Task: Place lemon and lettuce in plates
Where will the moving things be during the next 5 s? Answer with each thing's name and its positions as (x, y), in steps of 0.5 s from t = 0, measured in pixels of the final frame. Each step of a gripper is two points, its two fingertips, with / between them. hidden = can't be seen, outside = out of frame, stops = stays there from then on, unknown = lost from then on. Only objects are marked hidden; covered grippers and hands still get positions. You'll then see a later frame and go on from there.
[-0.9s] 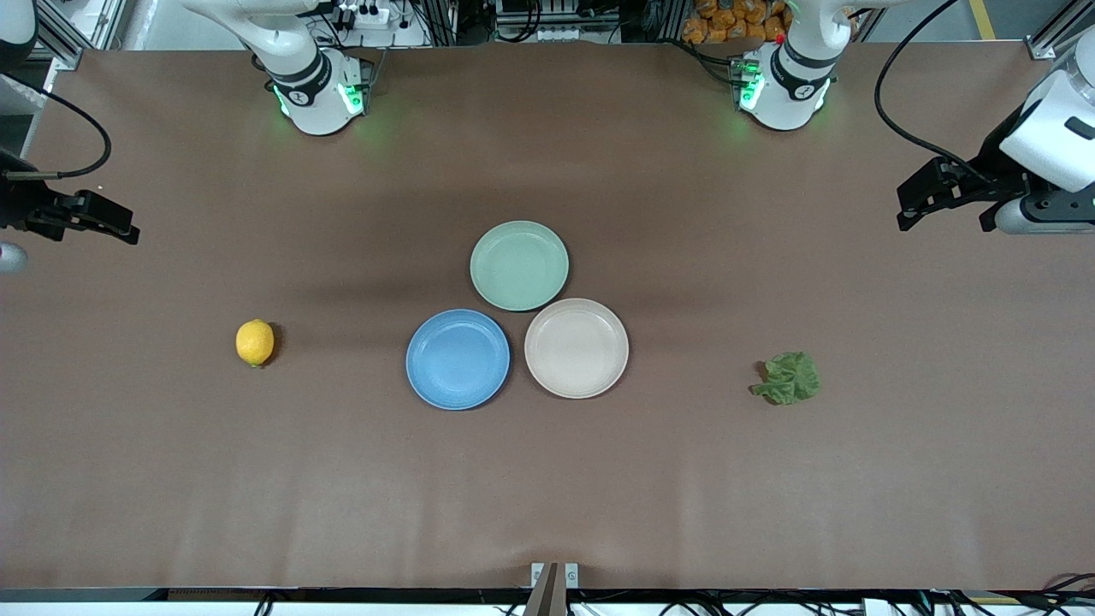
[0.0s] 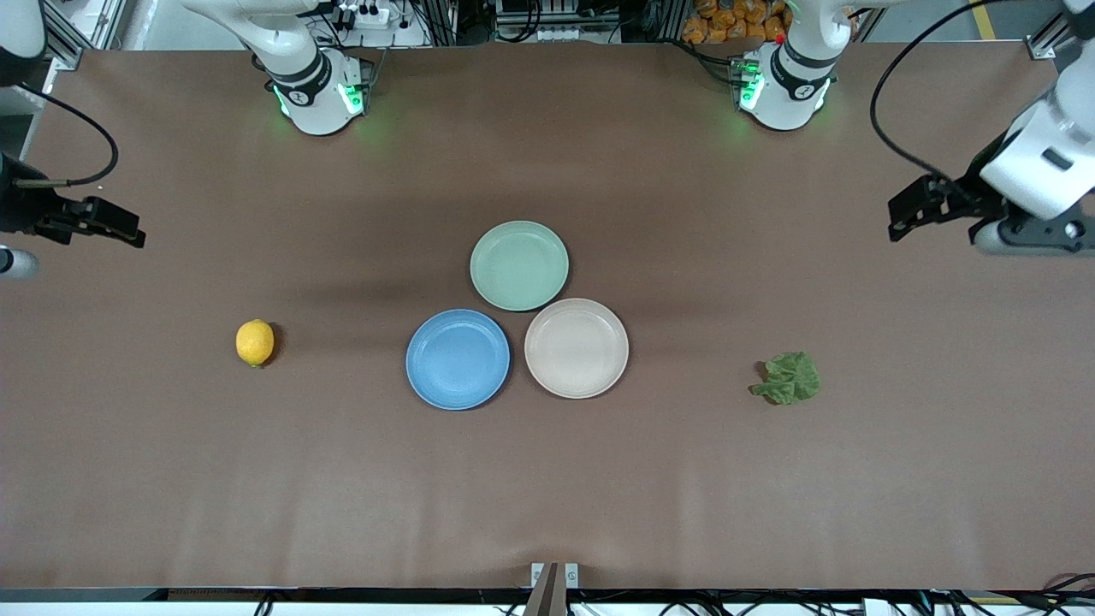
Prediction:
yellow lemon: (255, 342) (255, 342) (255, 342) (255, 342) (255, 342) (258, 344) (308, 357) (411, 358) (444, 365) stops
green lettuce leaf: (787, 378) (787, 378) (787, 378) (787, 378) (785, 381) (795, 382) (761, 372) (657, 342) (600, 338) (585, 341) (585, 341)
robot's left gripper: (893, 238)/(966, 240) (836, 325)/(897, 331) (786, 366)/(836, 373) (765, 373)/(811, 380) (771, 375)/(795, 379) (798, 377)/(799, 377) (766, 363)/(768, 363) (657, 332)/(659, 332) (598, 325)/(599, 324) (584, 340)/(611, 331) (663, 337)/(722, 325)
robot's right gripper: (74, 240)/(141, 243) (121, 303)/(176, 309) (178, 335)/(226, 340) (221, 346)/(265, 350) (231, 343)/(272, 346) (244, 345)/(272, 347) (293, 359)/(324, 364) (407, 356)/(436, 361) (433, 365)/(459, 370) (423, 370)/(464, 379) (321, 364)/(368, 375)

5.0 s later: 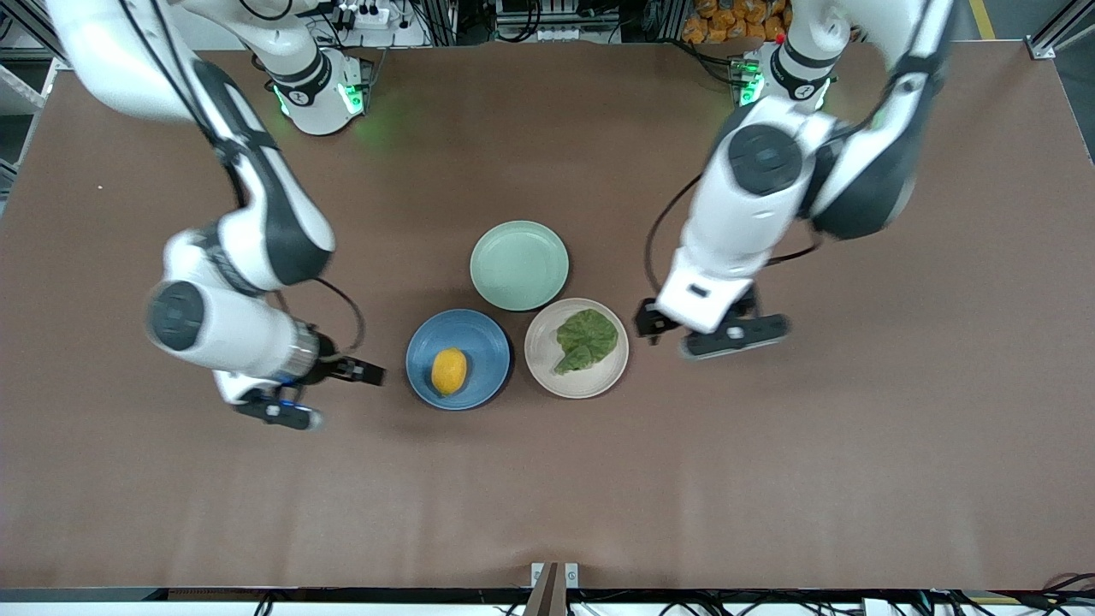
robot's left gripper: (654, 338)/(712, 326) (775, 295)/(845, 291) (852, 248)/(927, 249) (884, 218)/(961, 218) (916, 205)/(996, 212) (921, 216)/(998, 222) (909, 223)/(983, 231) (912, 222)/(986, 229) (915, 219)/(989, 226) (922, 217)/(997, 223) (927, 214)/(1003, 219)
robot's right gripper: (330, 366)/(377, 377) (183, 327)/(236, 337) (67, 262)/(127, 267) (83, 246)/(149, 249) (88, 246)/(154, 248) stops

